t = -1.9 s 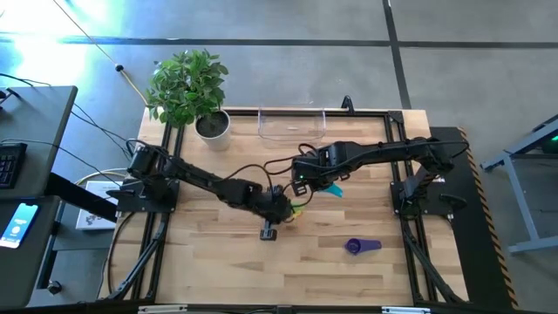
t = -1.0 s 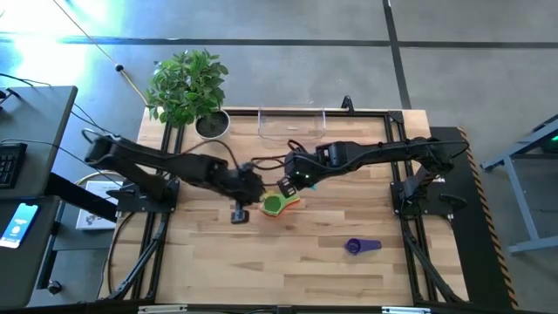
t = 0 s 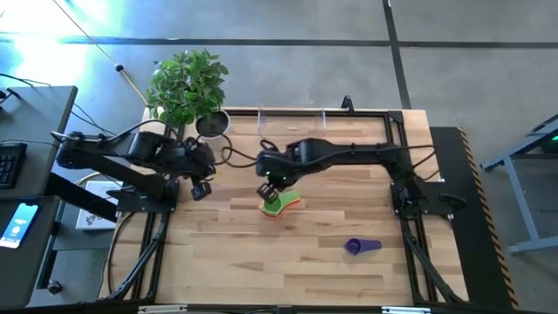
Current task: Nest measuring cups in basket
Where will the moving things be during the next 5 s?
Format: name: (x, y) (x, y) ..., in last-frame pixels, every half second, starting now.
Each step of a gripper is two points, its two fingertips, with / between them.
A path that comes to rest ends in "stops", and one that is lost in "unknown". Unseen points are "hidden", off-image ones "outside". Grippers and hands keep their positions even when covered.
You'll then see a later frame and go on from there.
teal measuring cup: (282, 180) (278, 195) (278, 197) (276, 199) (275, 201) stops
robot's left gripper: (214, 172)/(214, 172) (196, 171)/(197, 172) (193, 172)/(193, 173) (193, 172)/(193, 173) (193, 172)/(193, 172) (193, 172)/(193, 172) (193, 172)/(193, 172) (194, 171)/(194, 171) (196, 171)/(196, 171) (202, 171)/(202, 171) (202, 171)/(202, 171)
robot's right gripper: (275, 183)/(275, 183) (272, 202)/(272, 202) (273, 202)/(273, 202) (272, 204)/(272, 204) (271, 207)/(271, 207) (266, 208)/(268, 206) (264, 207)/(266, 205) (286, 211)/(288, 208) (313, 232)/(315, 229) (337, 246)/(340, 244) (353, 254)/(356, 249)

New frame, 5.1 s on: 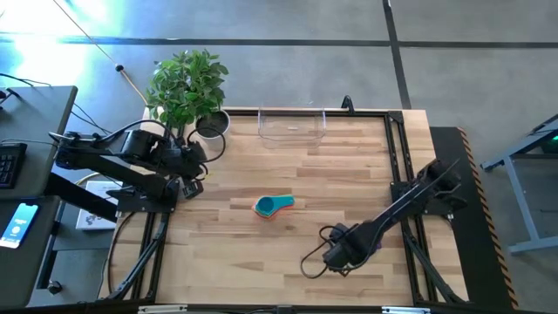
purple measuring cup: (362, 246) (364, 245) (364, 245) (351, 236) (336, 224) hidden (285, 188) (279, 203) (279, 201) (284, 197) (298, 180)
robot's left gripper: (202, 171)/(202, 171) (202, 171)/(202, 171) (202, 171)/(202, 171) (202, 171)/(202, 171) (202, 171)/(202, 171) (202, 171)/(202, 171) (202, 171)/(202, 171) (202, 171)/(202, 171) (202, 171)/(202, 171) (204, 174)/(204, 174) (226, 189)/(226, 189)
robot's right gripper: (353, 255)/(357, 250) (348, 253)/(352, 247) (352, 251)/(354, 248) (341, 245)/(341, 244) (312, 218)/(312, 218) (291, 184)/(291, 184) (272, 190)/(272, 190) (269, 206)/(269, 206) (268, 208)/(268, 208) (274, 203)/(274, 203) (288, 187)/(288, 187)

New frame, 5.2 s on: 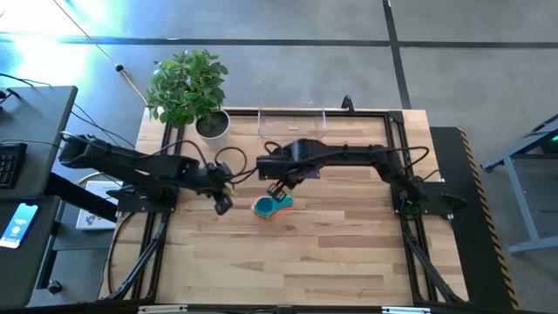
orange measuring cup: (270, 208) (270, 208) (270, 208) (280, 208) (285, 209) (290, 210) (295, 210) stops
teal measuring cup: (271, 205) (271, 205) (271, 205) (281, 206) (286, 206) (291, 207) (296, 208) stops
purple measuring cup: (302, 174) (303, 164) (303, 163) (303, 162) (301, 170) (300, 177) (298, 185) (295, 193) (294, 199) (295, 202) (296, 204)
robot's left gripper: (232, 193)/(232, 193) (242, 201)/(243, 201) (250, 206)/(250, 207) (260, 208)/(260, 209) (275, 210)/(275, 210) (260, 205)/(260, 205) (245, 191)/(245, 191) (240, 181)/(241, 181) (236, 181)/(236, 182) (226, 187)/(226, 187) (211, 188)/(211, 188)
robot's right gripper: (290, 179)/(290, 179) (291, 168)/(291, 168) (291, 167)/(291, 167) (291, 166)/(291, 166) (291, 166)/(291, 166) (291, 171)/(291, 171) (288, 192)/(288, 192) (285, 204)/(285, 204) (287, 209)/(287, 209) (290, 212)/(290, 212) (291, 207)/(291, 207)

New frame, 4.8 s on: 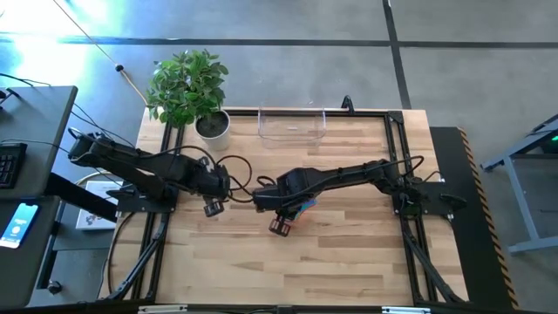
robot's left gripper: (218, 188)/(218, 189) (196, 182)/(196, 182) (193, 175)/(193, 175) (193, 175)/(193, 175) (193, 174)/(193, 174) (193, 173)/(193, 174) (194, 174)/(194, 174) (194, 174)/(194, 174) (200, 174)/(200, 175) (201, 170)/(201, 170) (201, 170)/(201, 170)
robot's right gripper: (287, 211)/(287, 211) (292, 208)/(292, 208) (290, 217)/(290, 217) (290, 216)/(290, 216) (287, 216)/(287, 215) (286, 216)/(287, 213) (291, 211)/(293, 208) (288, 205)/(293, 195) (299, 205)/(298, 190) (308, 196)/(302, 182) (313, 195)/(308, 180)

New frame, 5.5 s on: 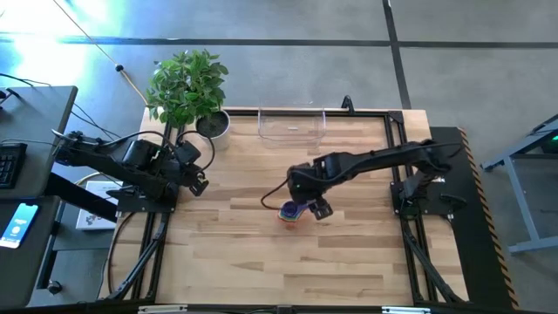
orange measuring cup: (295, 210) (295, 210) (295, 210) (295, 210) (294, 210) (292, 205) (290, 193) (289, 181) (291, 165) (282, 148) (287, 115)
teal measuring cup: (296, 208) (296, 208) (296, 208) (296, 208) (295, 207) (293, 203) (291, 192) (289, 179) (292, 163) (283, 147) (288, 113)
purple measuring cup: (298, 206) (298, 206) (298, 206) (298, 206) (297, 205) (294, 201) (292, 190) (291, 177) (294, 161) (286, 145) (290, 111)
robot's right gripper: (308, 206)/(301, 192) (306, 211)/(299, 197) (305, 211)/(298, 198) (305, 212)/(299, 198) (305, 209)/(301, 200) (304, 206)/(301, 199) (300, 198)/(300, 191) (299, 188)/(300, 181) (301, 175)/(302, 168) (291, 158)/(293, 152) (296, 123)/(298, 116)

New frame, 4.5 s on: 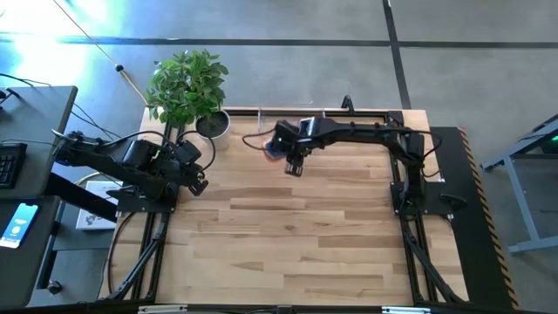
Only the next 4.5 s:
orange measuring cup: (282, 148) (287, 115) (288, 120) (289, 127) stops
teal measuring cup: (283, 147) (288, 113) (290, 118) (291, 125) stops
purple measuring cup: (286, 145) (290, 111) (292, 117) (294, 124) stops
robot's right gripper: (291, 158)/(293, 152) (296, 123)/(298, 116) (296, 129)/(298, 123) (299, 135)/(301, 129) (300, 136)/(301, 129) (300, 137)/(302, 129) (301, 136)/(303, 128) (304, 136)/(306, 128) (304, 130)/(306, 122) (291, 140)/(294, 134)

